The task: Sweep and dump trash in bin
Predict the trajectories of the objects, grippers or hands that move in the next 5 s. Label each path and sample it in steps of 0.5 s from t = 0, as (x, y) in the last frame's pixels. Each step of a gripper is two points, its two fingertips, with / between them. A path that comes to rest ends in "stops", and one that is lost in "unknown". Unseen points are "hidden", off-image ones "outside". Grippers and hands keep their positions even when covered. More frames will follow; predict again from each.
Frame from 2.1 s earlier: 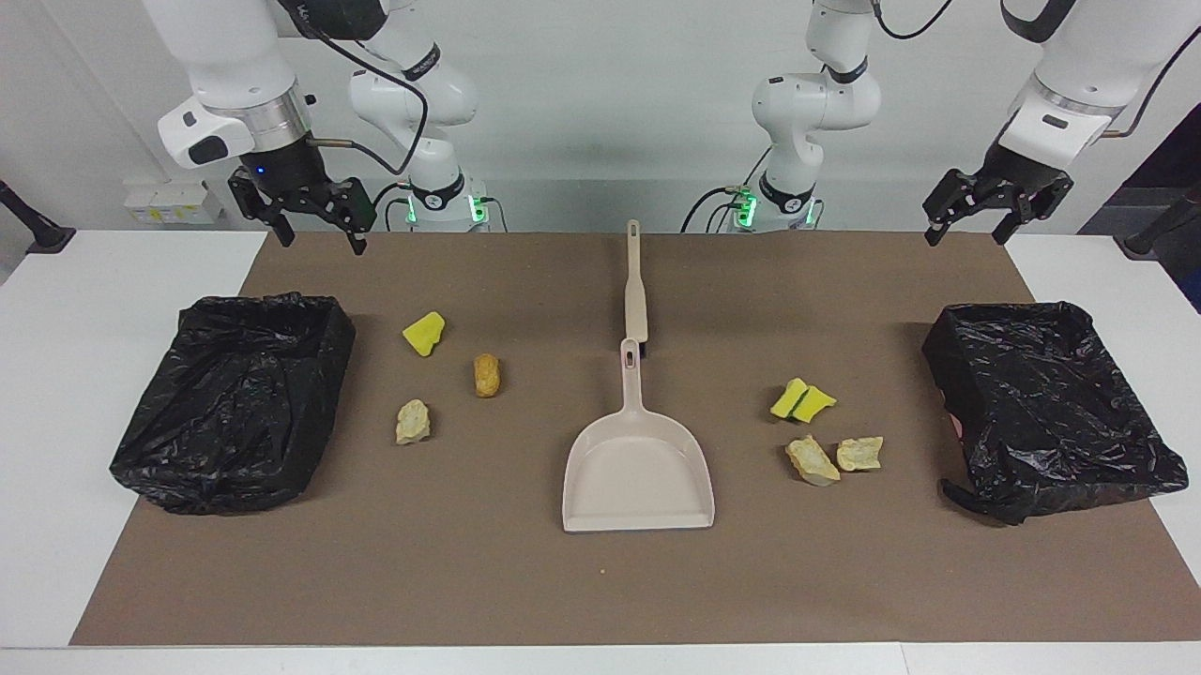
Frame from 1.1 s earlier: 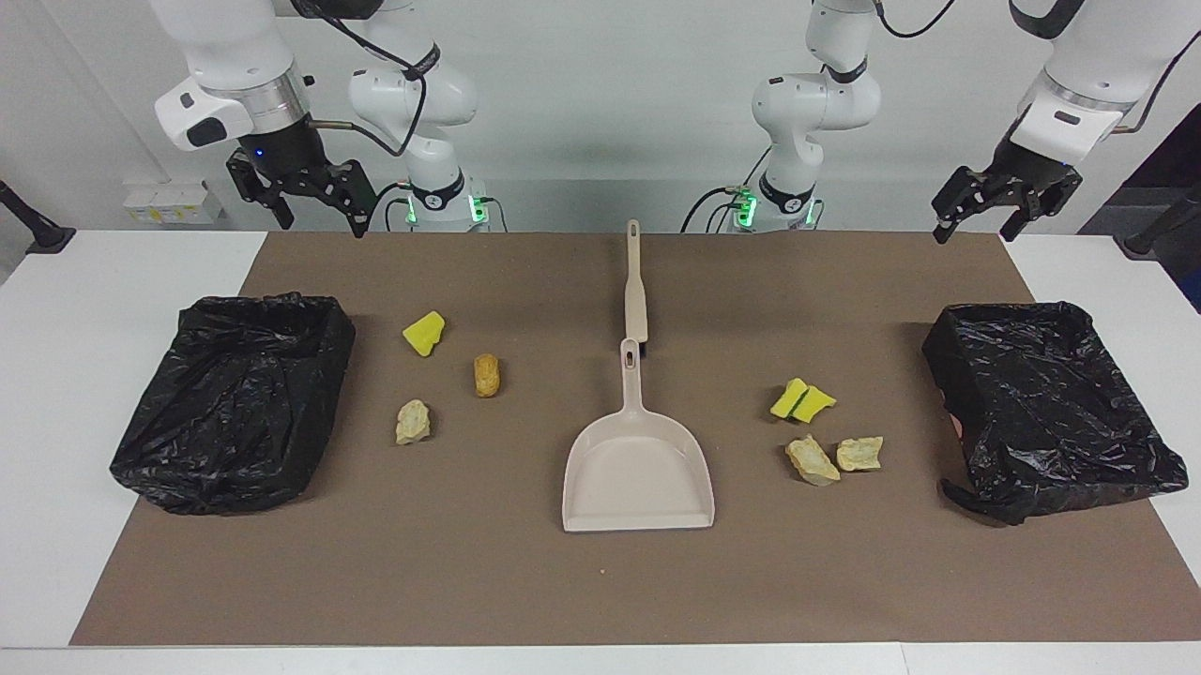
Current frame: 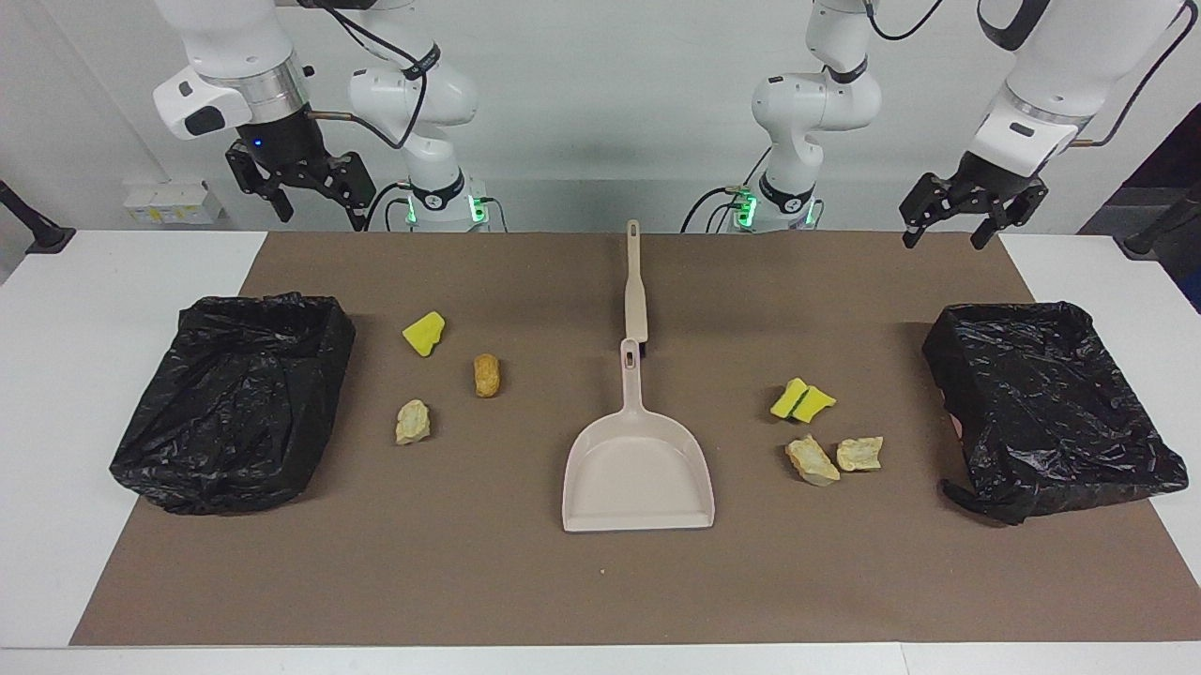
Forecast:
beige hand brush: (636, 294) (636, 294) (636, 294) (636, 294) (636, 294) (636, 294) hidden hidden (714, 276) (798, 304) (889, 365)
left gripper: (285, 219)/(360, 231) (297, 234)/(373, 242) (319, 259)/(396, 263) (394, 329)/(469, 329) (497, 375)/(568, 372) (578, 383)/(643, 378) (598, 392)/(658, 386) (600, 398)/(656, 392) (610, 397)/(648, 393) (610, 398)/(630, 394) (589, 402)/(607, 394)
right gripper: (908, 246)/(978, 246) (828, 265)/(893, 269) (727, 286)/(789, 293) (653, 278)/(705, 285) (621, 266)/(666, 273) (624, 264)/(652, 268) (633, 259)/(651, 263) (655, 246)/(672, 249) (710, 234)/(726, 235) (787, 259)/(802, 259) (865, 320)/(880, 316)

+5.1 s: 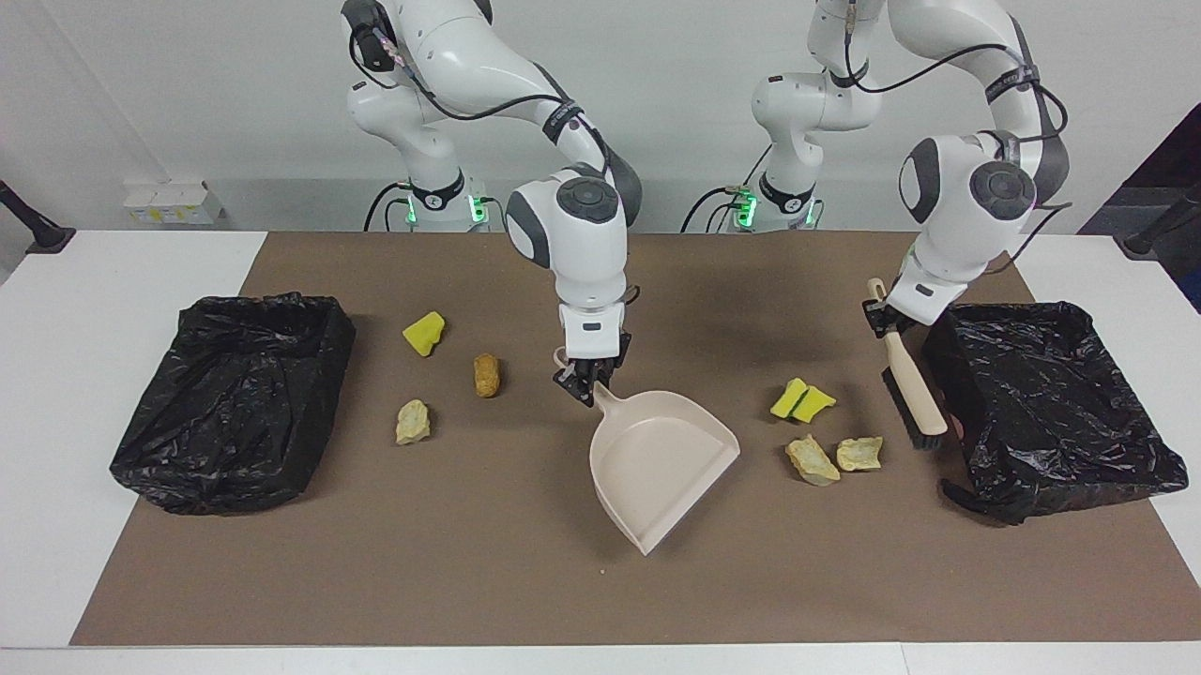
beige dustpan: (655, 456) (635, 436) (634, 418) (640, 411) stops
beige hand brush: (906, 377) (905, 399) (839, 385) (766, 378) (719, 375) (791, 411) (810, 438) (758, 424) (708, 391) (699, 348) (739, 361)
yellow-green sponge piece: (788, 398) (788, 398) (774, 400) (711, 407) (651, 407) stops
yellow sponge piece: (813, 403) (813, 403) (799, 404) (736, 407) (679, 407) (675, 406) (677, 402) (679, 401) (677, 400) stops
bread chunk with striped crust: (811, 459) (811, 459) (804, 462) (777, 474) (771, 482) (771, 482) (757, 482) (730, 478) (704, 466) (687, 441) (687, 441)
pale bread chunk: (859, 454) (859, 454) (843, 457) (802, 460) (779, 456) (779, 456) (763, 455) (724, 448) (680, 437) (668, 426) (670, 426)
left gripper: (585, 403)/(602, 394) (558, 412)/(568, 401) (564, 410)/(569, 397) stops
right gripper: (880, 332)/(895, 326) (876, 357)/(892, 352) (809, 349)/(824, 343) (740, 341)/(755, 335) (701, 331)/(717, 327) (774, 362)/(790, 359) (795, 388)/(812, 386) (750, 378)/(767, 378) (707, 349)/(724, 350) (702, 307)/(719, 309) (738, 319)/(755, 320)

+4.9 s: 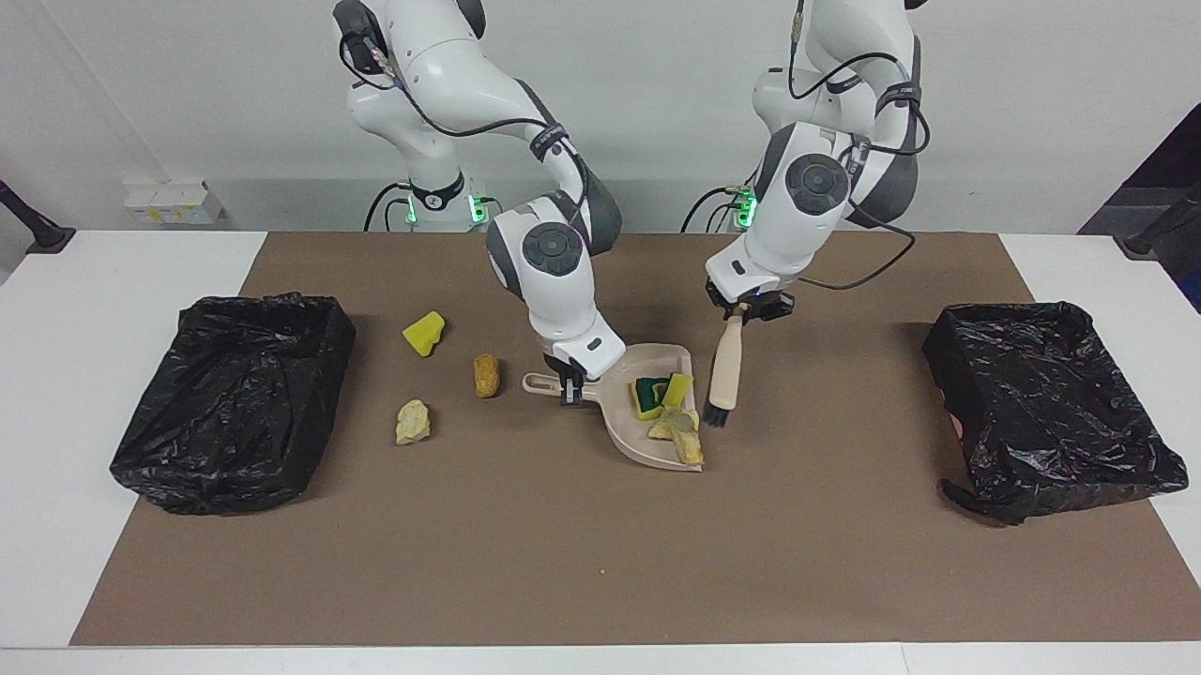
beige dustpan: (640, 405) (640, 405) (636, 407) (620, 414) (614, 408) (615, 409) (619, 411) stops
beige hand brush: (726, 358) (831, 377) (876, 368) (826, 328) (785, 334) (793, 370) (775, 384) (750, 387) (710, 376) (753, 405) (759, 421)
yellow-green sponge piece: (649, 398) (649, 398) (645, 400) (629, 407) (620, 400) (620, 401) (627, 404) stops
yellow sponge piece: (676, 392) (676, 392) (672, 394) (657, 397) (648, 391) (646, 393) (652, 396) stops
bread chunk with striped crust: (687, 441) (687, 441) (693, 444) (721, 451) (739, 443) (739, 443) (737, 444) (728, 446) (704, 442) (704, 435) (698, 428)
left gripper: (569, 405)/(572, 392) (569, 405)/(572, 392) (562, 407)/(566, 394) (535, 415)/(541, 400) (534, 411)/(539, 396) (541, 413)/(545, 398) (547, 415)/(551, 400) stops
right gripper: (728, 317)/(745, 319) (810, 332)/(827, 328) (847, 323)/(864, 318) (805, 286)/(821, 282) (764, 293)/(779, 289) (773, 328)/(789, 325) (761, 341)/(778, 340) (739, 344)/(756, 344) (708, 332)/(725, 334) (746, 360)/(763, 360) (755, 377)/(772, 378)

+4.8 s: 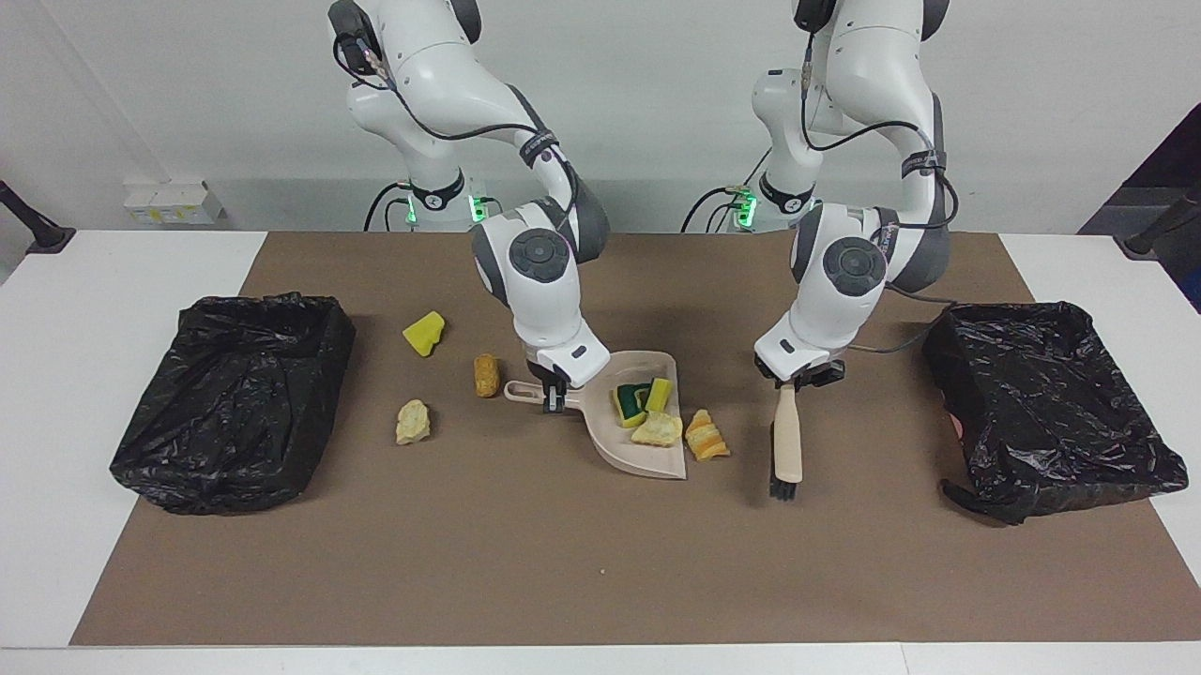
beige dustpan: (623, 412) (628, 409) (630, 407) (631, 405) (614, 411) (524, 412) (397, 400) (292, 372) (202, 347) (171, 354) (178, 345)
beige hand brush: (786, 431) (717, 406) (700, 393) (708, 377) (716, 339) (676, 315) stops
yellow-green sponge piece: (632, 405) (627, 396) (618, 388) (614, 386) (599, 388) (510, 386) (391, 370) (290, 344) (200, 321) (186, 326) (216, 328)
yellow sponge piece: (659, 396) (655, 390) (643, 390) (638, 390) (626, 394) (538, 394) (418, 380) (316, 356) (227, 334) (214, 347) (236, 354)
bread chunk with striped crust: (706, 435) (686, 417) (667, 412) (662, 412) (650, 418) (563, 420) (438, 409) (333, 385) (242, 363) (255, 395) (275, 403)
pale bread chunk: (657, 429) (653, 422) (632, 419) (625, 418) (610, 424) (516, 424) (383, 410) (276, 382) (184, 357) (171, 367) (250, 404)
left gripper: (552, 412)/(555, 398) (557, 409)/(563, 396) (559, 409)/(563, 396) (558, 410)/(563, 396) (539, 412)/(543, 397) (430, 409)/(436, 392) (282, 382)/(289, 367) (179, 354)/(187, 338) (91, 328)/(100, 311) (55, 315)/(66, 298) (71, 290)/(89, 275)
right gripper: (779, 386)/(796, 386) (721, 364)/(738, 366) (693, 351)/(709, 352) (693, 336)/(709, 333) (698, 302)/(714, 298) (659, 278)/(674, 276) (646, 274)/(663, 272) (648, 278)/(663, 276) (649, 281)/(664, 280) (653, 287)/(670, 285) (644, 289)/(686, 287)

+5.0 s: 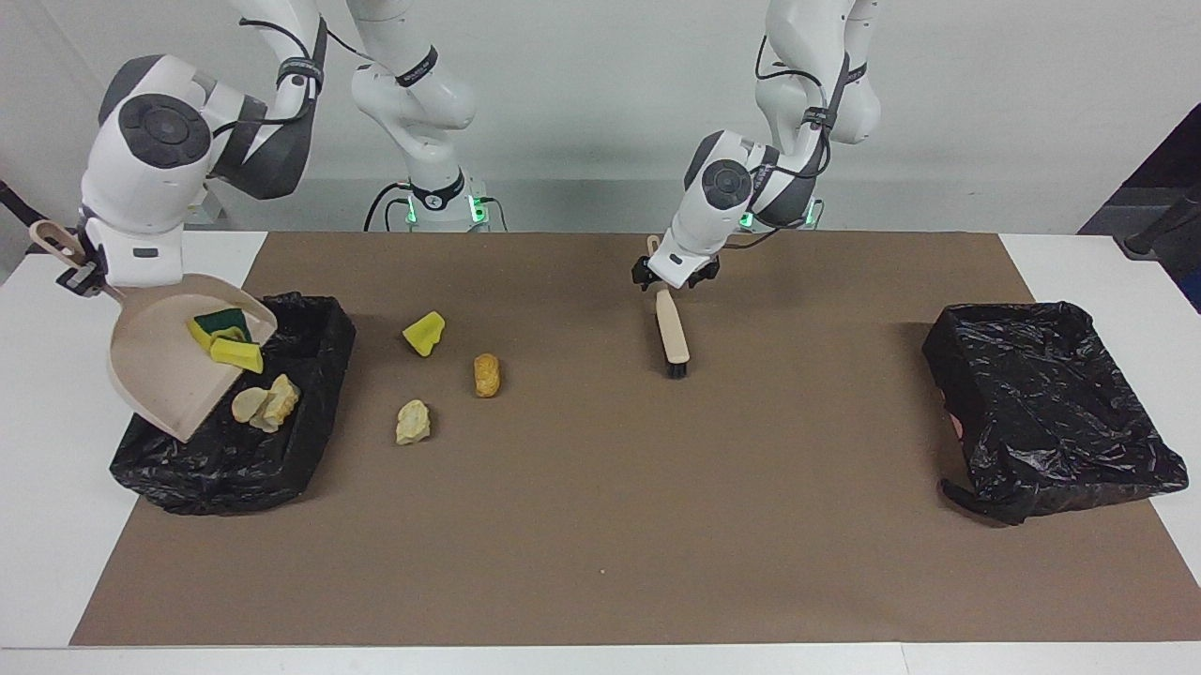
beige dustpan: (178, 345) (167, 332) (146, 327) (143, 319) (229, 361) (367, 404) (494, 476) (602, 492) (683, 484) (700, 474) (698, 469)
yellow-green sponge piece: (218, 328) (296, 335) (284, 341) (283, 341) hidden (283, 341) stops
yellow sponge piece: (236, 354) (266, 365) (281, 357) (282, 356) hidden (282, 356) stops
left gripper: (71, 289)/(90, 274) (86, 274)/(103, 257) (67, 265)/(86, 248) (62, 253)/(81, 236) (147, 291)/(166, 278) (306, 322)/(329, 312) (457, 385)/(483, 379) (574, 409)/(598, 405) (655, 406)/(677, 403) (672, 398)/(694, 396) (677, 396)/(698, 394)
right gripper: (644, 289)/(687, 287) (671, 305)/(721, 298) (738, 330)/(791, 321) (858, 308)/(914, 306) (910, 260)/(974, 262) (910, 239)/(976, 240) stops

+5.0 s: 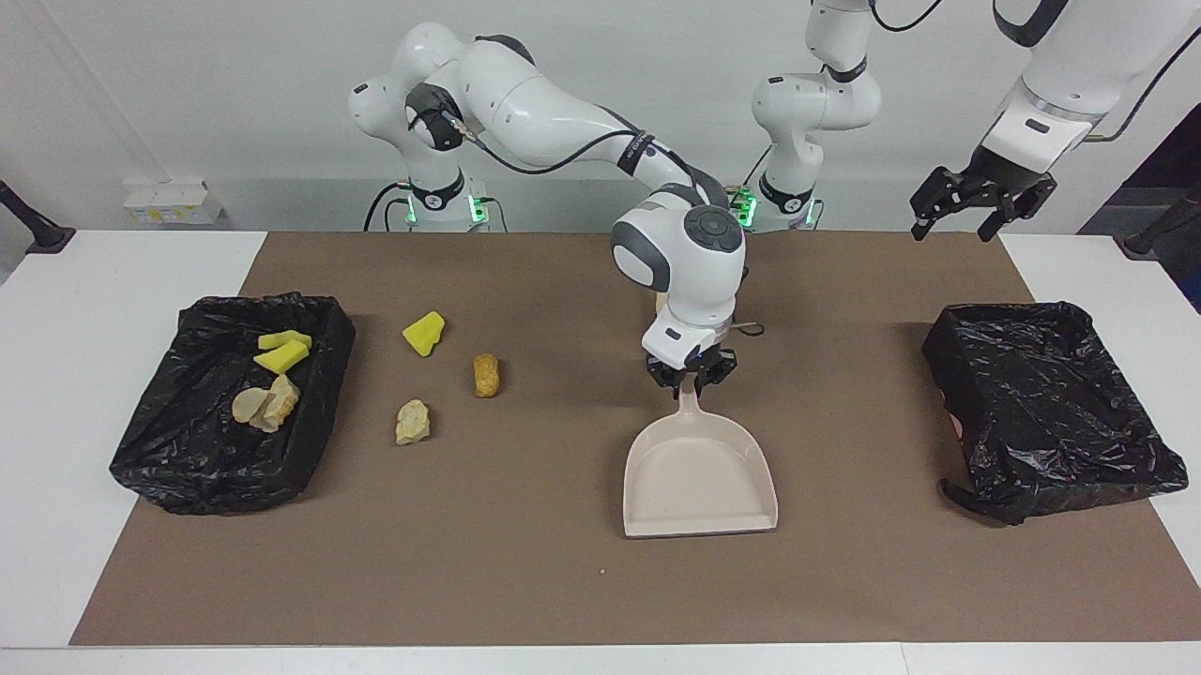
left gripper: (677, 396)/(698, 394) (670, 401)/(693, 399) (644, 406)/(682, 405) (565, 391)/(630, 396) (444, 333)/(515, 349) (370, 262)/(444, 281) (441, 243)/(512, 253) (558, 261)/(623, 263) (615, 271)/(671, 273) (642, 278)/(688, 280) (638, 279)/(677, 281)
right gripper: (918, 238)/(985, 240) (918, 238)/(985, 240) (918, 238)/(985, 240) (918, 238)/(985, 240) (918, 238)/(985, 240) (918, 238)/(985, 240) (918, 238)/(985, 240) (918, 238)/(985, 240) (914, 241)/(981, 243) (872, 290)/(941, 292) (788, 371)/(856, 373)

